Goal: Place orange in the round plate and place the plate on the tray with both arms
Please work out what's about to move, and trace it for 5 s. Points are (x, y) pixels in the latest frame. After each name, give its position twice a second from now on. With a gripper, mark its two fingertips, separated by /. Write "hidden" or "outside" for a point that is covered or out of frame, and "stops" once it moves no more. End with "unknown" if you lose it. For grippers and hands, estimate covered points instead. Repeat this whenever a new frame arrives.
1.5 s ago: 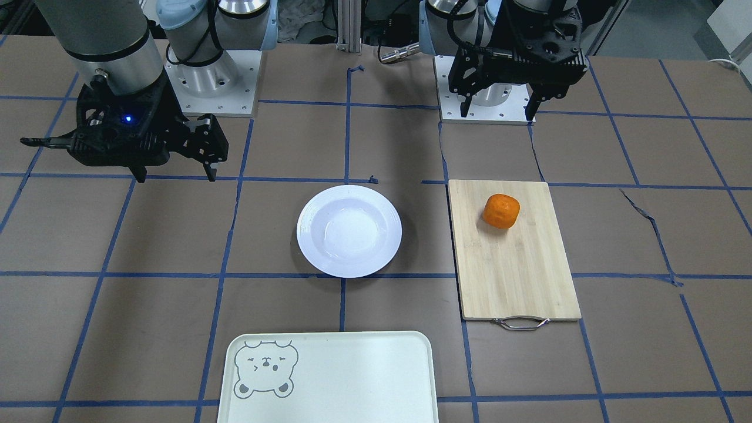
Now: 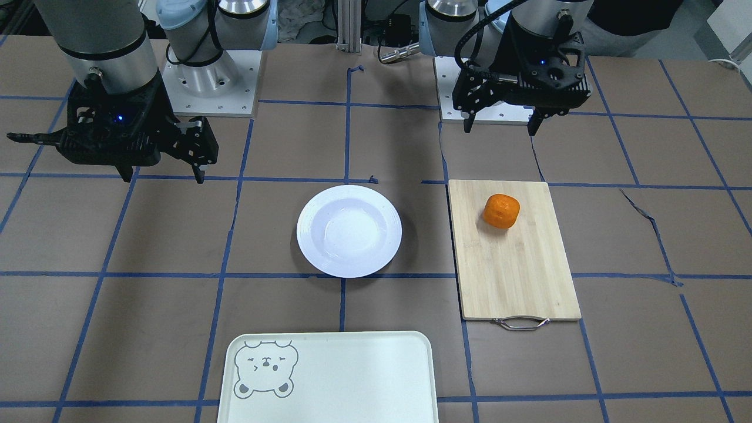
orange: (501, 211) (501, 211) (501, 211) (500, 213) (499, 217) (498, 220) (442, 222) (370, 225) (347, 233) stops
robot's left gripper: (527, 133)/(469, 130) (520, 184)/(467, 183) (533, 221)/(489, 219) (521, 218)/(481, 210) (516, 212)/(478, 202) (517, 214)/(487, 208) (474, 220)/(443, 223) (381, 213)/(352, 222) (365, 216)/(331, 227) (400, 220)/(356, 232) (453, 177)/(395, 180)
robot's right gripper: (200, 180)/(134, 178) (199, 182)/(133, 180) (200, 182)/(135, 181) (201, 182)/(135, 181) (202, 182)/(136, 181) (202, 182)/(136, 181) (202, 182)/(136, 181) (201, 182)/(136, 181) (202, 188)/(137, 189) (225, 209)/(165, 215) (268, 214)/(219, 225)

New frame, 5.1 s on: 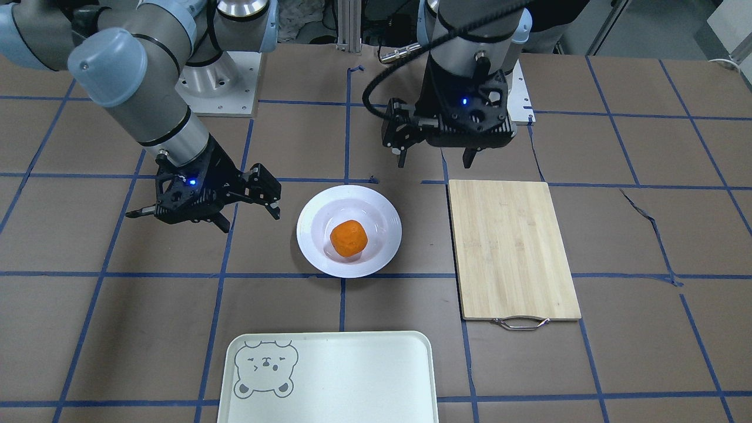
orange: (349, 239) (349, 239) (349, 239) (349, 239) (350, 239) (352, 239) (354, 240) (353, 240) (349, 250) (342, 291) (334, 335)
white round plate: (349, 231) (349, 231) (349, 231) (349, 231) (350, 231) (352, 231) (354, 231) (353, 232) (350, 246) (348, 304) (345, 355)
robot's left gripper: (463, 163)/(403, 163) (476, 141)/(418, 135) (522, 144)/(464, 141) (526, 140)/(468, 137) stops
robot's right gripper: (277, 216)/(231, 228) (302, 219)/(265, 232) (318, 214)/(285, 228) (322, 217)/(290, 228) (325, 218)/(296, 224) (330, 222)/(301, 226) (329, 225)/(311, 227) (322, 226)/(319, 227) (320, 237)/(318, 237) (315, 269)/(313, 269) (312, 349)/(309, 349)

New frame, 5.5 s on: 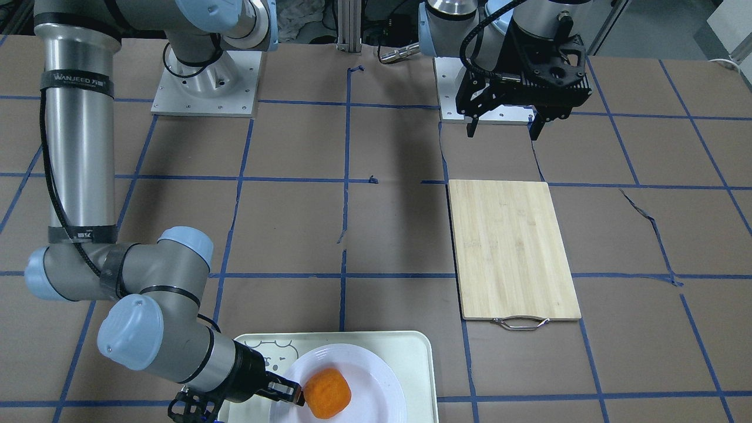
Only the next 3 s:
orange: (328, 392) (352, 413) (359, 419) (356, 416) stops
robot's right gripper: (304, 398)/(301, 397) (305, 394)/(299, 391) (276, 390)/(249, 378) (234, 331)/(192, 320) (204, 215)/(142, 217) (207, 165)/(146, 167) (203, 161)/(141, 163)

